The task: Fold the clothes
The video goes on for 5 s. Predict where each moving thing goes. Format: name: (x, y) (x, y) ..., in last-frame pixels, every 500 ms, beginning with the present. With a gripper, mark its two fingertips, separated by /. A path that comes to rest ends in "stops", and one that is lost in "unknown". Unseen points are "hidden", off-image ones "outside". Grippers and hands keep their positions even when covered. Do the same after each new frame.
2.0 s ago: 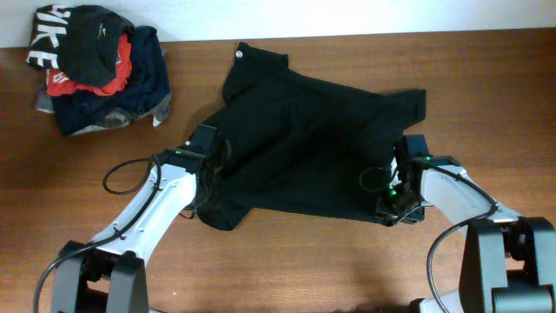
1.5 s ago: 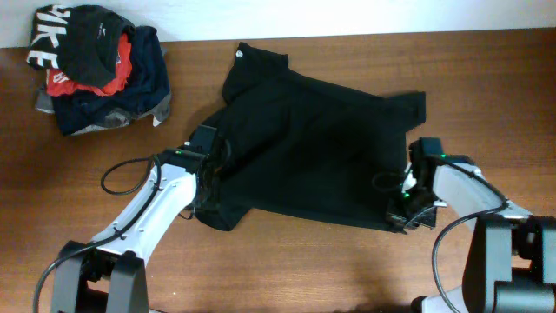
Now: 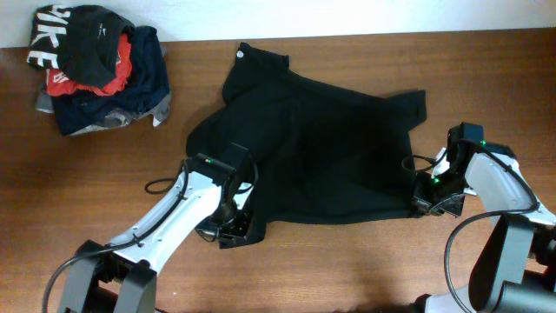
robot's left gripper: (234, 240)/(234, 240) (220, 237)/(257, 241) (184, 161)/(226, 157) (190, 168)/(220, 166) (197, 155)/(218, 153) (197, 157)/(204, 156) (165, 148)/(178, 148) (153, 154)/(190, 156) (164, 143)/(207, 141) (170, 139)/(212, 136) (170, 139)/(212, 137)
robot's right gripper: (418, 209)/(418, 209) (417, 207)/(418, 208) (417, 206)/(420, 208) (414, 204)/(423, 208) (414, 202)/(424, 207) (413, 201)/(425, 206) (413, 200)/(425, 206) (412, 189)/(424, 195) (419, 130)/(436, 137) (389, 91)/(407, 93) (382, 88)/(398, 94)

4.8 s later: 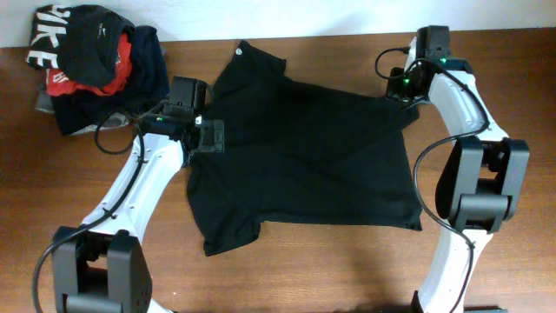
robot's left gripper: (170, 139)/(212, 137) (170, 140)/(212, 138) (170, 140)/(212, 138) (170, 140)/(212, 138) (170, 139)/(212, 137) (178, 138)/(220, 140) (169, 139)/(216, 139) (186, 184)/(230, 175) (204, 226)/(238, 220) (214, 246)/(241, 243) (220, 245)/(240, 243)
robot's right gripper: (388, 90)/(404, 93) (372, 97)/(389, 105) (380, 98)/(381, 98) (382, 58)/(382, 58) (367, 59)/(399, 73) (362, 84)/(396, 94) (404, 99)/(443, 116) (432, 136)/(477, 162) (402, 188)/(441, 212) stops

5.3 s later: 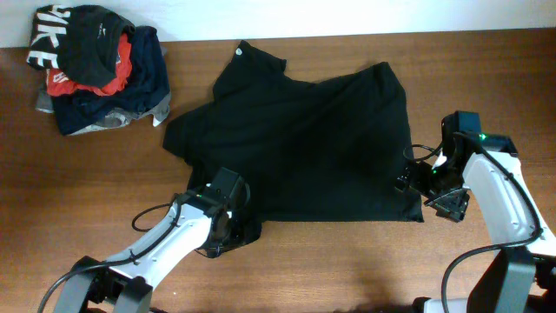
black t-shirt: (297, 146) (296, 146) (295, 146) (295, 146) (295, 146) (296, 147) (299, 146) (304, 142) (308, 135) (307, 130) (304, 129)
robot's left gripper: (222, 242)/(235, 241) (220, 233)/(220, 233) (204, 224)/(204, 223) (205, 222)/(205, 222) (205, 221)/(205, 221) (204, 221)/(205, 221) (200, 206)/(200, 206) (194, 209)/(194, 209) (206, 168)/(206, 168) (209, 148)/(209, 148) (212, 135)/(212, 135)
robot's right gripper: (399, 191)/(437, 213) (397, 196)/(435, 217) (394, 209)/(422, 225) (394, 219)/(418, 232) (394, 212)/(415, 224) (400, 221)/(402, 223) (410, 228)/(410, 228) (430, 227)/(430, 227) (439, 205)/(440, 205) (441, 184)/(441, 184) (425, 171)/(425, 171)

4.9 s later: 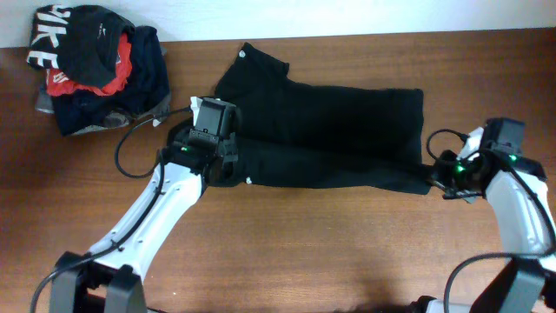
robot's left gripper: (212, 139)/(212, 139) (213, 128)/(213, 128) (197, 120)/(217, 116) (177, 106)/(220, 104) (201, 40)/(246, 49) (217, 34)/(254, 43) (231, 47)/(263, 56) (242, 59)/(260, 65) (248, 64)/(251, 64) (242, 52)/(242, 52) (239, 41)/(254, 45)
robot's right gripper: (432, 176)/(432, 176) (418, 160)/(418, 160) (410, 148)/(426, 157) (410, 137)/(437, 152) (420, 89)/(456, 101) (410, 90)/(448, 99) (406, 97)/(444, 105) (404, 100)/(440, 108) (404, 97)/(441, 106) (399, 98)/(428, 105) (396, 92)/(429, 100)

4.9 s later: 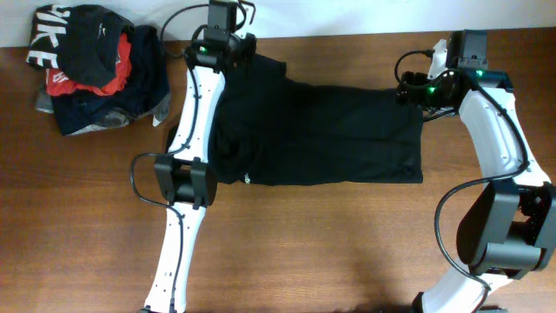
black t-shirt: (300, 128) (300, 128) (300, 128) (300, 128) (300, 128) (300, 129) (300, 130) (300, 131) (301, 133) (302, 134) (301, 141)
robot's left gripper: (239, 40)/(253, 43) (240, 44)/(256, 47) (236, 51)/(258, 54) (247, 54)/(249, 54) (243, 59)/(244, 59) (245, 56)/(245, 56) (244, 61)/(245, 61) (244, 61)/(245, 61) (237, 59)/(238, 59) (229, 71)/(230, 71) (225, 98)/(226, 98)
robot's right gripper: (396, 92)/(428, 100) (396, 96)/(428, 103) (395, 99)/(427, 106) (394, 99)/(426, 107) (398, 85)/(430, 92) (395, 94)/(424, 100) (393, 95)/(420, 101) (405, 92)/(413, 94) (412, 90)/(413, 91) (424, 97)/(424, 97) (420, 115)/(420, 115)

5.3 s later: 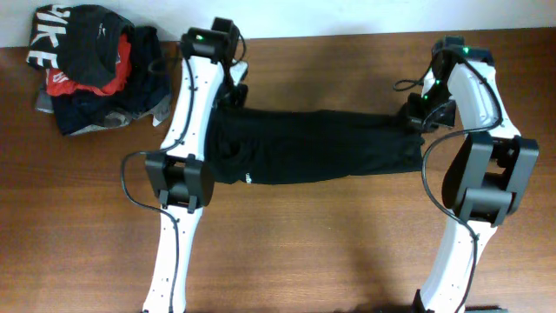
black t-shirt: (301, 145) (301, 146) (301, 146) (306, 146) (312, 146) (318, 145) (306, 145) (291, 144) (283, 144) stops
robot's left gripper: (231, 117)/(232, 117) (234, 138)/(239, 139) (216, 129)/(251, 138) (178, 74)/(221, 77) (165, 72)/(208, 73) (165, 71)/(208, 71) (165, 70)/(208, 70) (165, 66)/(209, 66) (165, 65)/(209, 66) (166, 69)/(209, 69) (185, 118)/(220, 118)
robot's right gripper: (415, 132)/(415, 132) (419, 131)/(420, 131) (403, 122)/(430, 128) (397, 139)/(421, 143) (407, 138)/(408, 138) (432, 144)/(432, 144) (400, 131)/(400, 131) (330, 120)/(330, 120) (284, 120)/(305, 122) (300, 114)/(323, 119) (342, 111)/(365, 117)

